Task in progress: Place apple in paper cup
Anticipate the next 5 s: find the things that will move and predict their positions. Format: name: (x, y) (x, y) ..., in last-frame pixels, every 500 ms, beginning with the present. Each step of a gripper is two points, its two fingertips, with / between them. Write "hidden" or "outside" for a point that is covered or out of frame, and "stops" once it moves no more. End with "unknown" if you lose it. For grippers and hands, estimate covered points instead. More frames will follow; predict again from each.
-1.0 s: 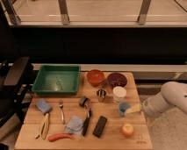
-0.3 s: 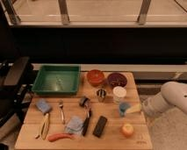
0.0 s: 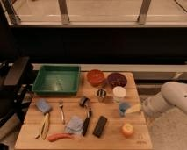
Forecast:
red-yellow apple: (128, 130) (128, 130) (128, 130) (128, 130) (128, 130) (128, 130) (128, 130) (132, 125) (141, 110) (137, 97) (133, 84)
robot's right gripper: (147, 124)/(127, 114) (147, 124)/(127, 114) (147, 124)/(127, 114) (146, 125)/(126, 115) (142, 129)/(123, 121) (138, 132)/(120, 125) (133, 132)/(124, 128) (132, 127)/(130, 126) (141, 111)/(140, 110) (138, 89)/(137, 89) (134, 81)/(134, 80)

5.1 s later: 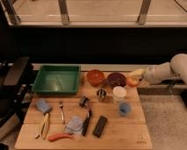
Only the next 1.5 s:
red-yellow apple: (133, 81) (125, 84) (121, 87) (120, 87)
robot's right gripper: (134, 81)/(133, 80) (128, 86)/(123, 81) (127, 91)/(116, 80) (127, 92)/(116, 80)

